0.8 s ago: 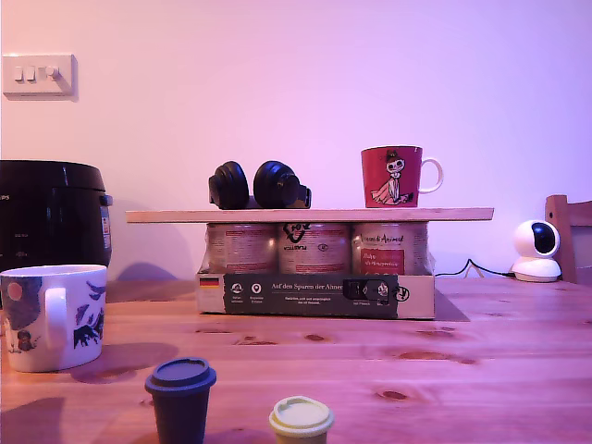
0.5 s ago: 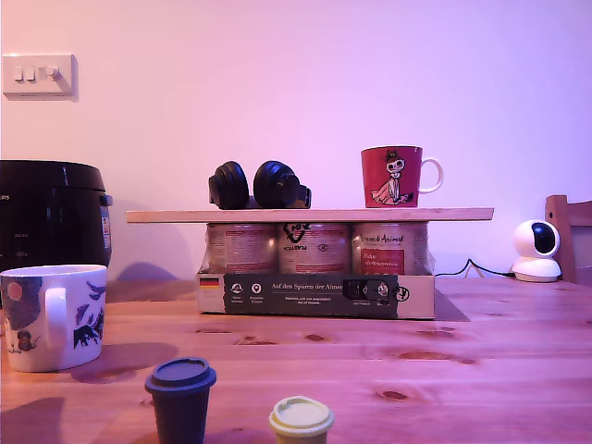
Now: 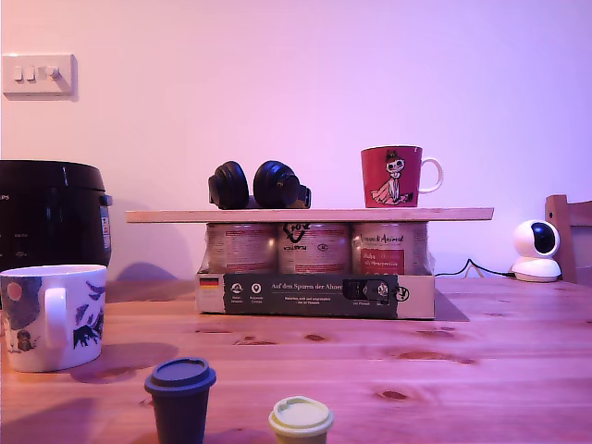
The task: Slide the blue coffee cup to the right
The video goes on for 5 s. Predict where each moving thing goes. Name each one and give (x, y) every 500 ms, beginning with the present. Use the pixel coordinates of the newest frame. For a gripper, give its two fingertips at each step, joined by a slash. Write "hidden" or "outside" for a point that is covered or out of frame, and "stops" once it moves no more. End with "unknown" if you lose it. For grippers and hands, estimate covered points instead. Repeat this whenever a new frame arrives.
white and blue illustrated mug: (53, 317) (53, 317) (53, 317) (53, 317) (53, 317) (70, 318) (121, 318) (160, 320) (182, 319) (239, 316) (289, 313)
black robot gripper: outside outside outside outside outside (19, 316)/(23, 313) (69, 314)/(74, 311) (104, 320)/(110, 317) (128, 314)/(133, 310) (187, 315)/(193, 310) (238, 307)/(244, 303)

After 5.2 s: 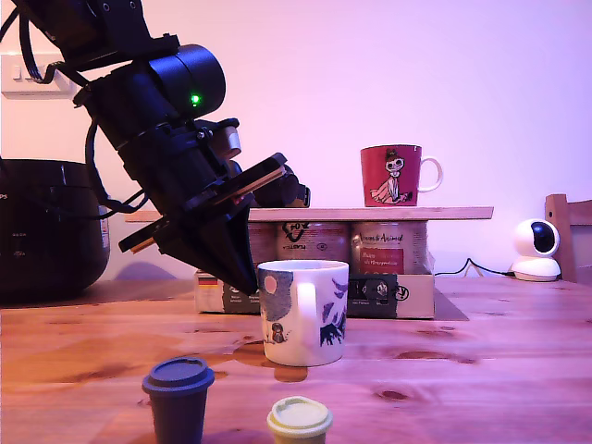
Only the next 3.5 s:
white and blue illustrated mug: (303, 312) (307, 312) (360, 314) (376, 315) (390, 316) (401, 316) stops
black robot gripper: (250, 295)/(257, 290) (254, 278)/(261, 275) (308, 301)/(314, 296) (292, 288)/(299, 283) (273, 273)/(280, 268) (243, 248)/(250, 243) (167, 181)/(173, 176) (91, 114)/(97, 109)

